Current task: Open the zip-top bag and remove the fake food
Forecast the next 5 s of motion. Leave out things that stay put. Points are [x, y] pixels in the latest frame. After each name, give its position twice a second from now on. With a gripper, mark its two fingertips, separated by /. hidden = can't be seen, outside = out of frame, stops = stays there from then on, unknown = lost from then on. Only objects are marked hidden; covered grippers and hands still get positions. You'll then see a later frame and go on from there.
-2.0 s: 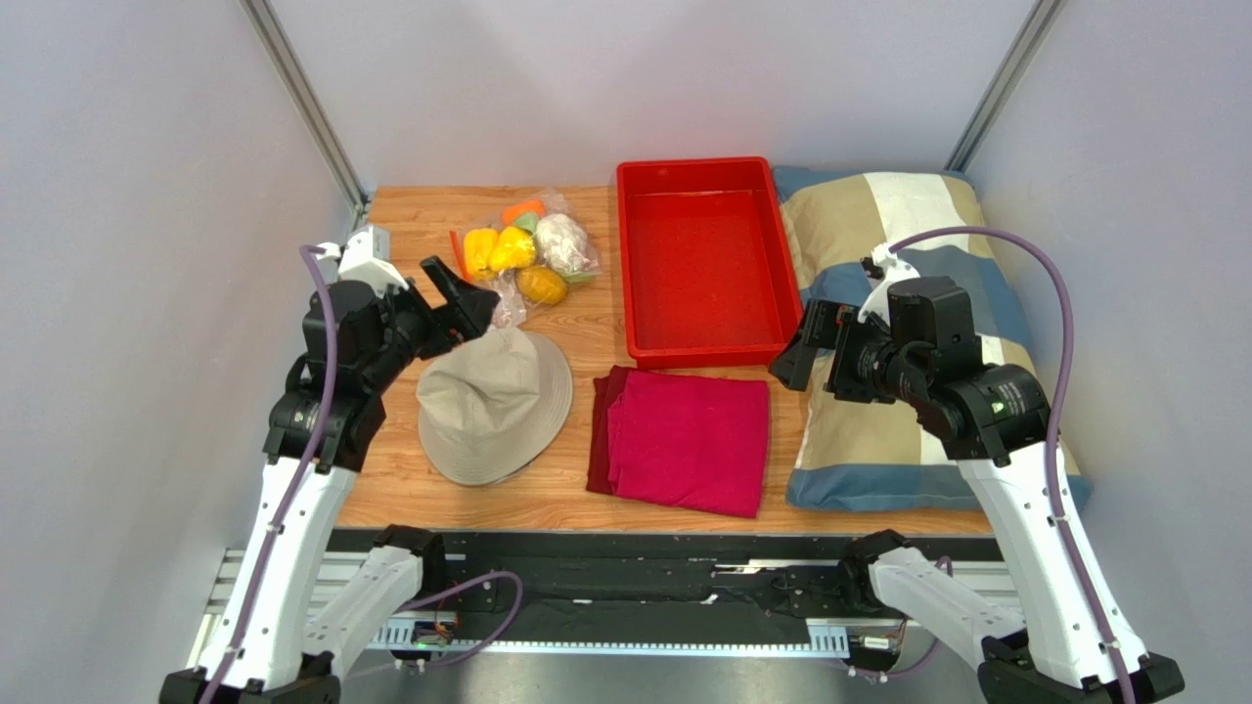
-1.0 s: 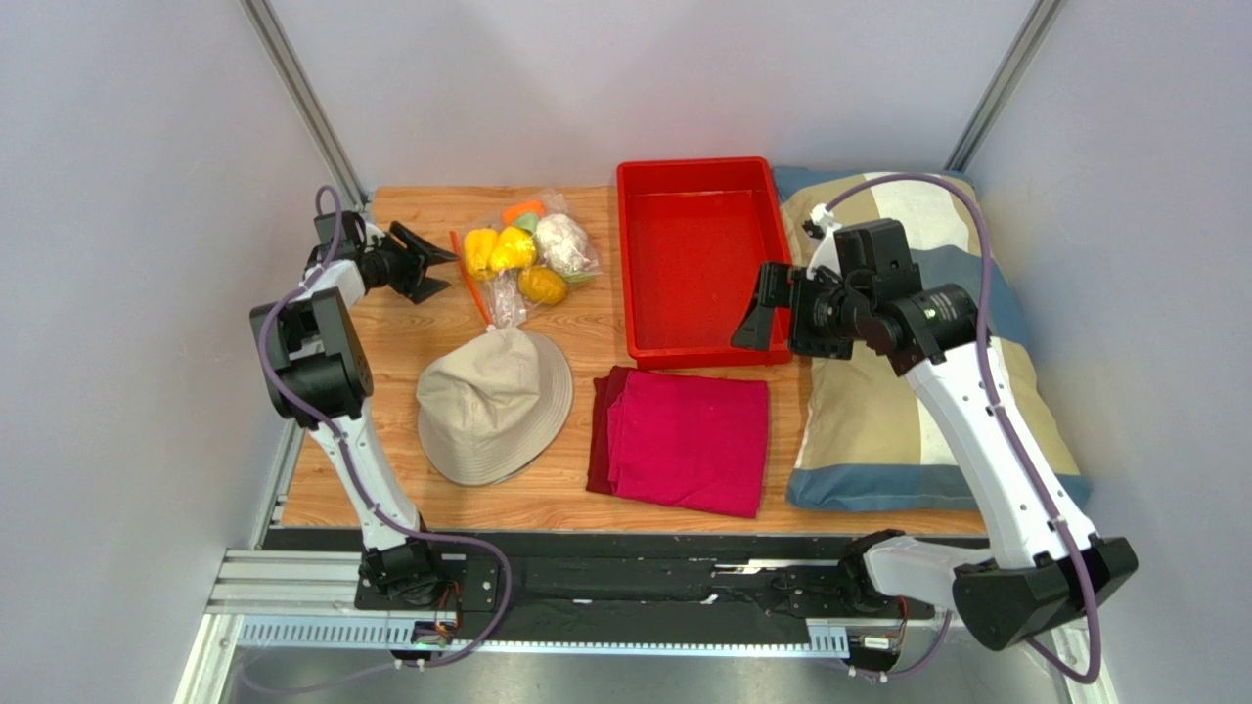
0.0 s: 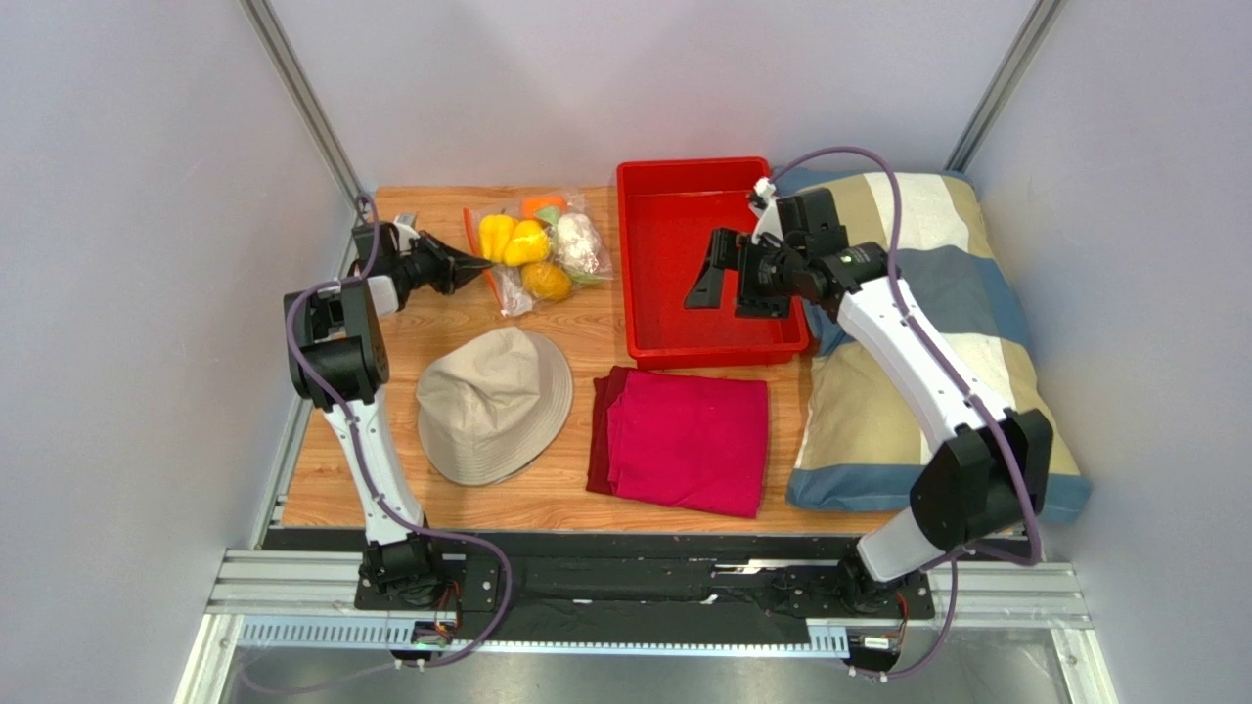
clear zip-top bag of fake food: [538, 250] [536, 237] [515, 269] [528, 277] stops
yellow toy bell pepper: [526, 242] [550, 225] [529, 273] [540, 279] [542, 280] [542, 285] [545, 289] [550, 293] stops
robot's left gripper: [492, 263]/[492, 263] [511, 227]/[511, 227] [518, 231]/[518, 231] [522, 226]/[522, 226] [516, 212]/[519, 208] [522, 204]/[546, 215] [554, 220]/[566, 239] [557, 244]/[557, 244] [548, 232]/[548, 232] [547, 232]/[547, 232] [556, 213]/[564, 219]
robot's right gripper: [685, 306]/[732, 313] [596, 253]/[638, 248] [575, 304]/[607, 283] [564, 260]/[582, 245] [561, 241]/[562, 240] [564, 243]/[564, 242] [565, 246]/[565, 245] [564, 246]/[566, 236] [565, 240]/[571, 232] [558, 226]/[558, 226] [557, 228]/[557, 228]

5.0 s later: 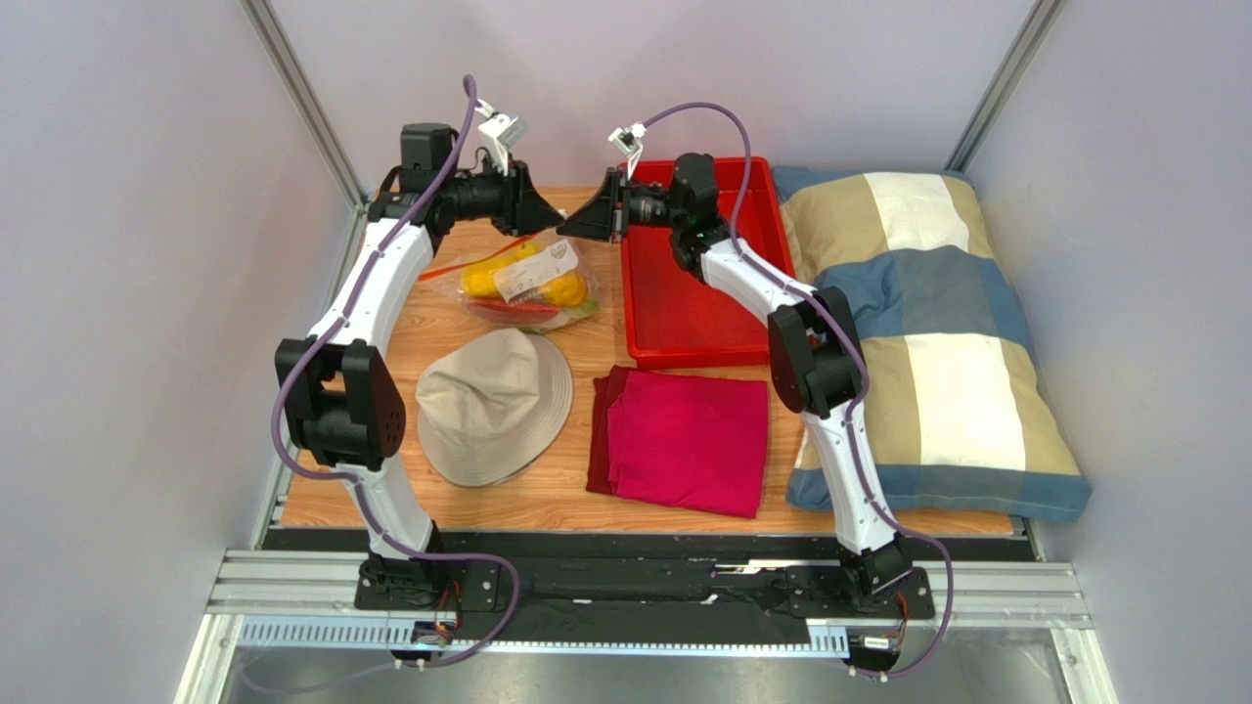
clear zip-top bag of fake food: [522, 280] [522, 278] [522, 278] [522, 278] [522, 278] [524, 285] [529, 280] [537, 265] [556, 264] [565, 264] [565, 262]
yellow toy bell pepper: [556, 286] [556, 286] [556, 286] [556, 286] [556, 286] [556, 291] [564, 283] [565, 260] [560, 274] [569, 280] [573, 278]
robot's left gripper: [558, 215]/[565, 220] [566, 212]/[566, 212] [564, 211]/[566, 213] [564, 212]/[566, 214] [565, 218]/[565, 218] [557, 230]/[557, 230] [546, 248]/[546, 248] [488, 277]/[488, 277] [539, 280]/[539, 280] [564, 304]/[564, 304] [569, 294]/[569, 294]
robot's right gripper: [557, 229]/[557, 229] [557, 230]/[557, 230] [556, 226]/[556, 226] [556, 226]/[556, 226] [556, 227]/[556, 227] [554, 235]/[554, 235] [569, 213]/[569, 213] [571, 183]/[571, 183] [578, 194]/[578, 194] [585, 202]/[599, 212] [622, 210]/[647, 227]

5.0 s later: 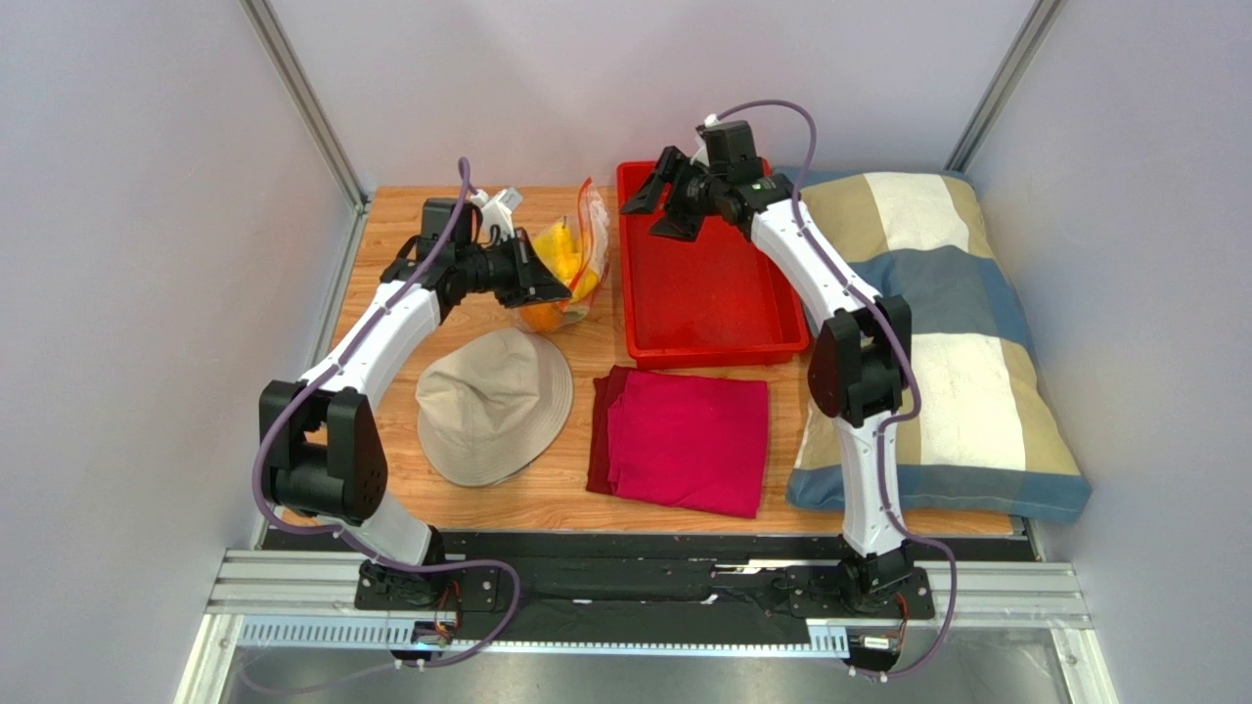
clear zip-top bag of fake food: [565, 262] [565, 263] [564, 267] [563, 271] [563, 272] [563, 274] [562, 272] [569, 274] [577, 281] stops
yellow toy bell pepper: [573, 278] [574, 279] [575, 282] [573, 284] [573, 284] [573, 282] [568, 283] [573, 287] [577, 293] [578, 297] [575, 303]
robot's left gripper: [569, 294]/[569, 294] [571, 296]/[571, 296] [566, 291]/[577, 287] [570, 242]/[585, 237] [572, 220]/[590, 219] [577, 230]/[585, 230] [567, 226]/[567, 226] [562, 232]/[562, 232] [581, 233]/[581, 233] stops
robot's right gripper: [623, 212]/[647, 230] [592, 233]/[615, 245] [599, 256]/[599, 256] [595, 250]/[595, 250] [593, 246]/[593, 246] [592, 244]/[592, 244] [605, 255]/[605, 255] [625, 255]/[628, 255] [613, 243]/[620, 243] [578, 276]/[594, 276] [564, 293]/[601, 288]

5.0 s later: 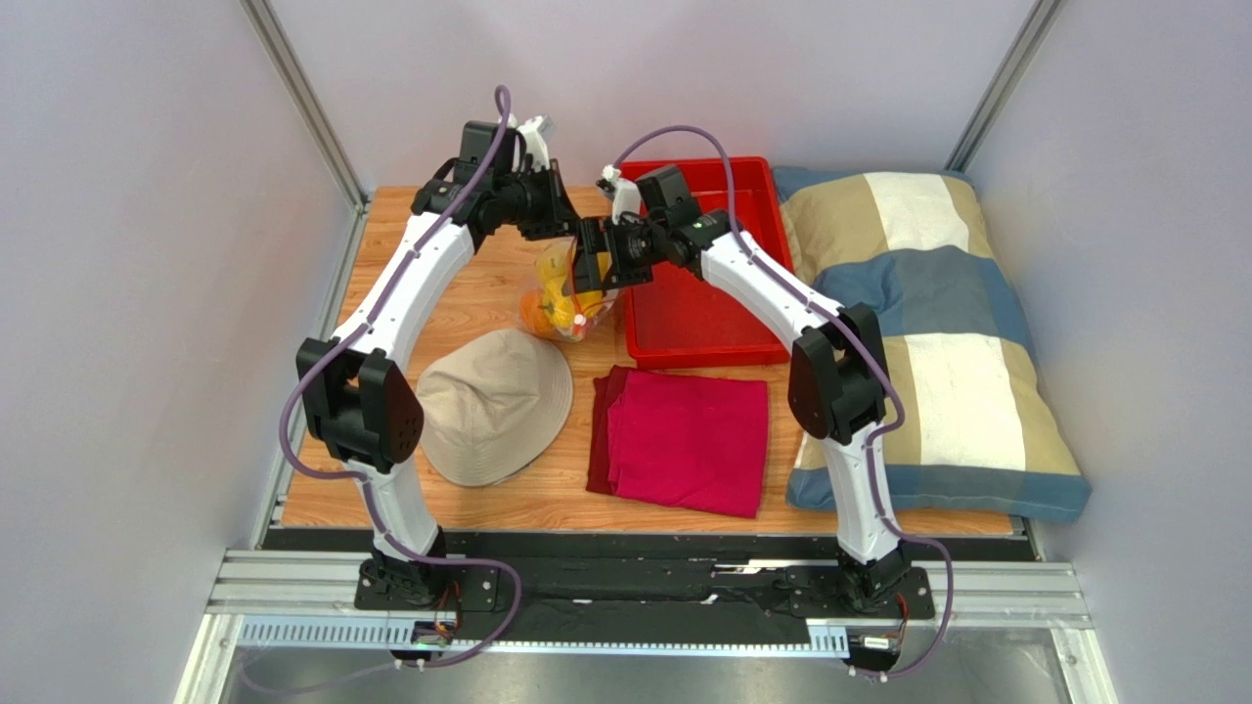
clear zip-top bag of fake food: [571, 287] [566, 287] [558, 287] [556, 286] [566, 289] [567, 288] [566, 286] [565, 287] [562, 291] [550, 295] [546, 299]
robot's left gripper: [588, 230]/[588, 230] [585, 231]/[585, 231] [582, 234]/[582, 234] [587, 239]/[587, 239] [595, 234]/[595, 234] [591, 237]/[591, 237] [605, 246]/[605, 246] [595, 243]/[595, 243] [597, 241]/[597, 241] [587, 260]/[594, 259] [545, 271]/[587, 271]
robot's right gripper: [564, 293]/[600, 288] [560, 294]/[595, 289] [565, 295]/[579, 294] [576, 296]/[579, 296] [570, 276]/[596, 280] [570, 254]/[605, 263] [553, 254]/[589, 264] [582, 263]/[614, 272] [581, 281]/[610, 296] [555, 290]/[584, 306] [556, 290]/[584, 308]

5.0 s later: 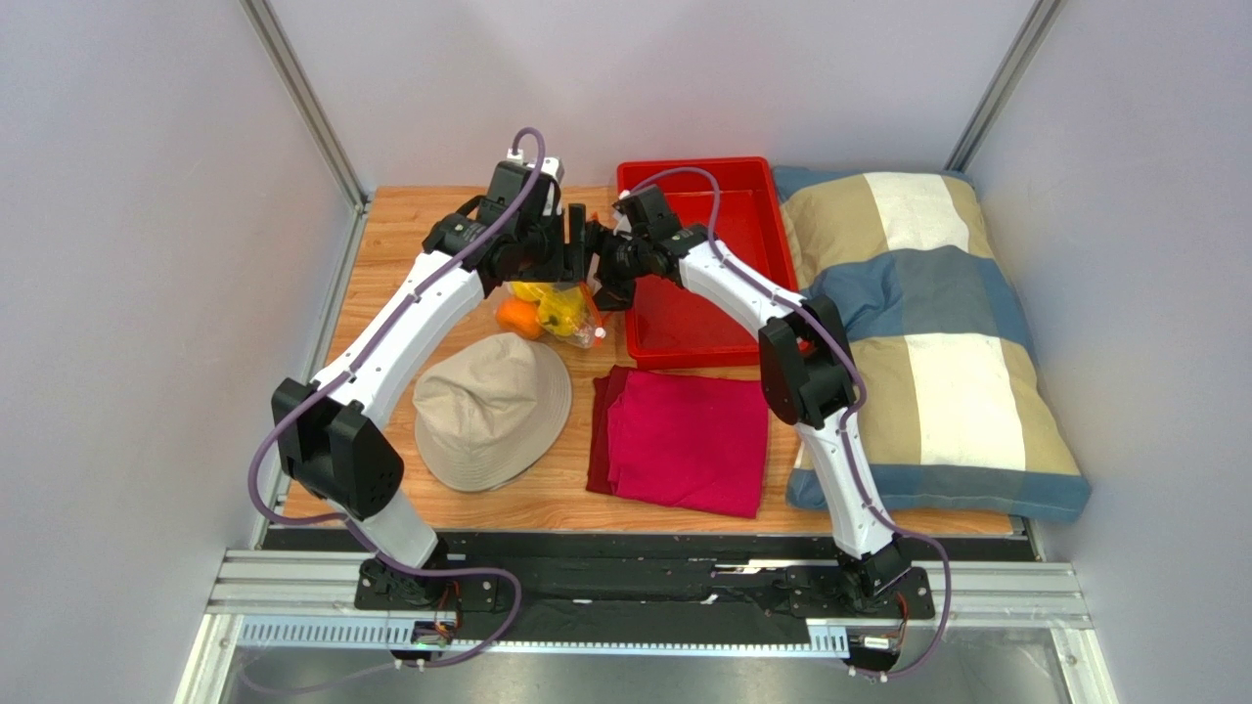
yellow toy bell pepper: [561, 311] [558, 311] [558, 313] [556, 317] [550, 317] [544, 324] [545, 323] [551, 320] [548, 328] [556, 334] [559, 342]
robot's left gripper: [544, 270]/[587, 270] [568, 265]/[584, 265] [576, 265]/[576, 265] [578, 265]/[578, 265] [577, 273]/[577, 273] [575, 279]/[575, 279] [560, 269]/[560, 269] [575, 248]/[582, 247] [522, 308]/[522, 308] [539, 326]/[539, 326] [546, 325]/[546, 325]
robot's right gripper: [556, 290]/[584, 308] [552, 292]/[580, 309] [551, 293]/[581, 312] [547, 294]/[580, 313] [537, 294]/[573, 307] [548, 294]/[550, 295] [560, 294]/[569, 296] [552, 290]/[579, 301] [546, 292]/[574, 305] [550, 300]/[578, 315] [549, 317]/[579, 328]

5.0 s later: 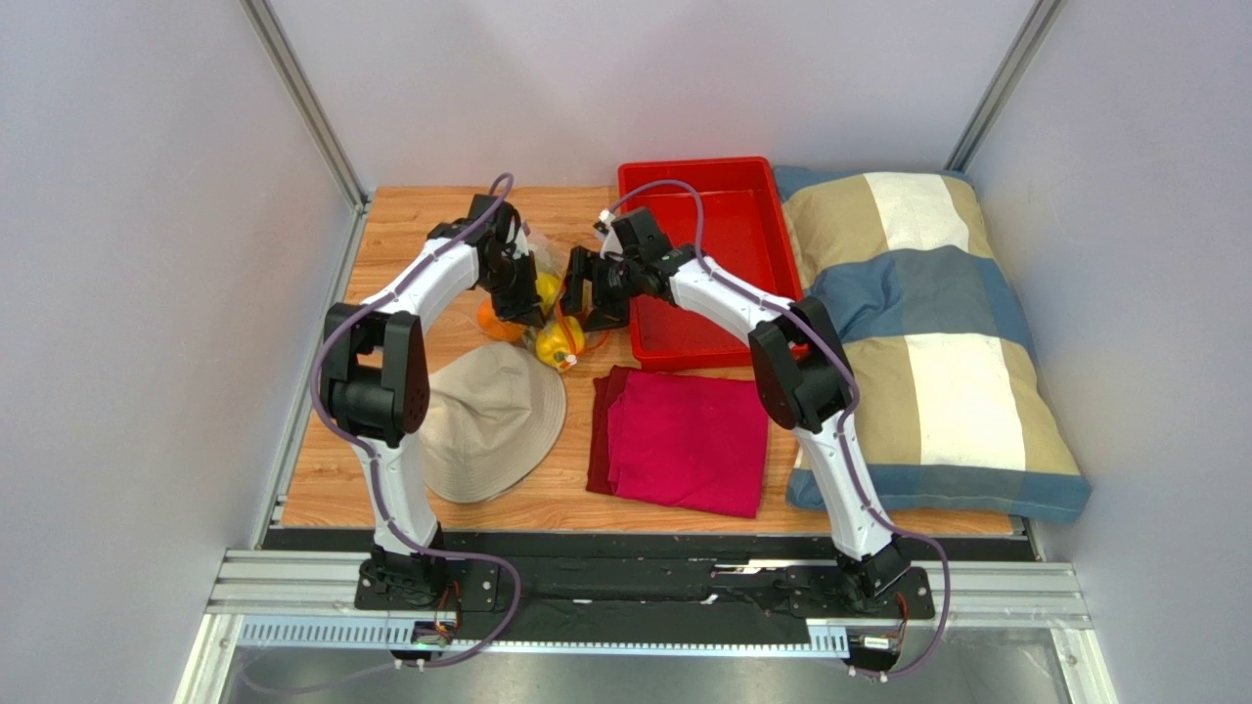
yellow toy bell pepper: [560, 342] [559, 343] [558, 325] [569, 290] [586, 288] [637, 263] [698, 270] [722, 300] [709, 298] stops
robot's left gripper: [547, 325]/[547, 325] [549, 323]/[549, 323] [534, 302]/[536, 302] [540, 255]/[575, 243] [548, 248]/[575, 236] [559, 265]/[587, 254] [582, 265]/[615, 262] [586, 291]/[625, 303] [586, 299]/[624, 312] [600, 306]/[600, 306] [583, 282]/[583, 282]
robot's right gripper: [550, 319]/[580, 329] [554, 325]/[577, 333] [555, 303]/[576, 313] [562, 269]/[587, 275] [576, 264]/[604, 267] [595, 253]/[623, 258] [690, 231]/[719, 238] [724, 278]/[756, 284] [709, 278]/[759, 284] [658, 281]/[695, 290] [576, 307]/[606, 318]

